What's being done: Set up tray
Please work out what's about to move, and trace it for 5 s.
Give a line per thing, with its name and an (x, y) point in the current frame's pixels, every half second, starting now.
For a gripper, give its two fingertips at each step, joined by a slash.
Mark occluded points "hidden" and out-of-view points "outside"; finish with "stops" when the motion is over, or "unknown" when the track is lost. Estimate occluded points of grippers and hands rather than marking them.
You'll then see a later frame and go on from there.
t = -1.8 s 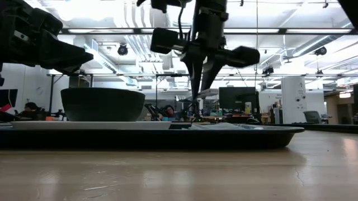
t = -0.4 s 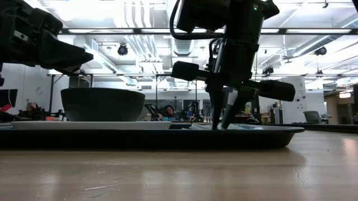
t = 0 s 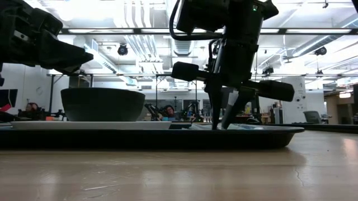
robot's right gripper: (217, 132)/(220, 132) (215, 131)/(223, 133) (219, 139)/(224, 139) (219, 140)/(220, 141) (220, 131)/(220, 131) (214, 133)/(215, 133) (211, 133)/(219, 134) (217, 143)/(223, 143) (210, 136)/(213, 137) (215, 134)/(218, 134) (219, 134)/(225, 135)

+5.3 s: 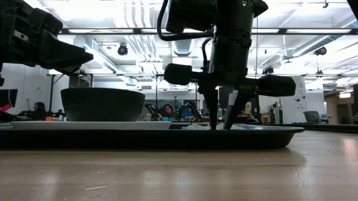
robot's right gripper: (216, 135)/(223, 136) (215, 134)/(226, 135) (213, 125)/(224, 126) (200, 103)/(208, 104) (200, 107)/(208, 108) (195, 106)/(203, 108) (202, 107)/(207, 108) (209, 117)/(213, 117) (210, 125)/(213, 125) (213, 132)/(215, 132) (213, 132)/(214, 132)

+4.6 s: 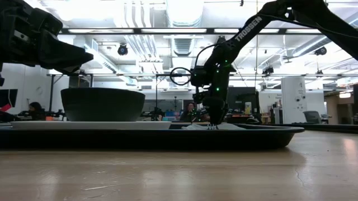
green-handled spoon: hidden hidden (193, 108) (192, 110) (189, 112) (186, 109) (189, 112) (195, 120) (200, 126) stops
robot's right gripper: (214, 133)/(215, 133) (213, 132)/(214, 131) (206, 115)/(208, 116) (202, 113)/(204, 114) (196, 114)/(200, 114) (191, 110)/(196, 111) (189, 112)/(195, 113) (194, 127)/(201, 129) (196, 136)/(203, 138) (189, 134)/(210, 139) (185, 131)/(208, 136)

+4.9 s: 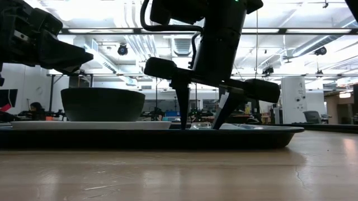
robot's right gripper: (186, 132)/(210, 138) (195, 120)/(215, 123) (190, 107)/(205, 107) (191, 106)/(202, 105) (196, 109)/(204, 108) (190, 108)/(194, 108) (192, 109)/(196, 109) (198, 116)/(201, 116) (202, 124)/(205, 125) (203, 125)/(206, 125) (209, 135)/(211, 136)

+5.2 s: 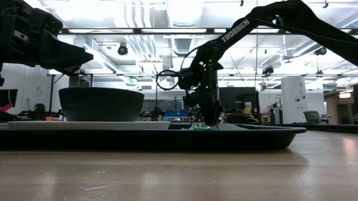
grey knife: hidden hidden (205, 113) (207, 97) (224, 108) (230, 113) (236, 117) (241, 127) (241, 128) (240, 128) (237, 128)
robot's right gripper: (209, 134)/(211, 134) (208, 131)/(209, 131) (207, 115)/(208, 115) (210, 99)/(211, 99) (225, 110)/(226, 110) (227, 115)/(229, 115) (234, 118)/(236, 118) (241, 134)/(244, 134) (238, 139)/(244, 140) (233, 139)/(247, 140) (229, 134)/(241, 135)

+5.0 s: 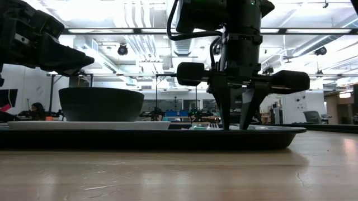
robot's right gripper: (229, 134)/(241, 135) (221, 127)/(229, 128) (208, 103)/(213, 103) (192, 86)/(195, 85) (179, 88)/(181, 87) (199, 70)/(201, 71) (227, 54)/(228, 55) (256, 43)/(255, 45) (264, 43)/(264, 45) (275, 47)/(274, 49) (277, 55)/(276, 57)

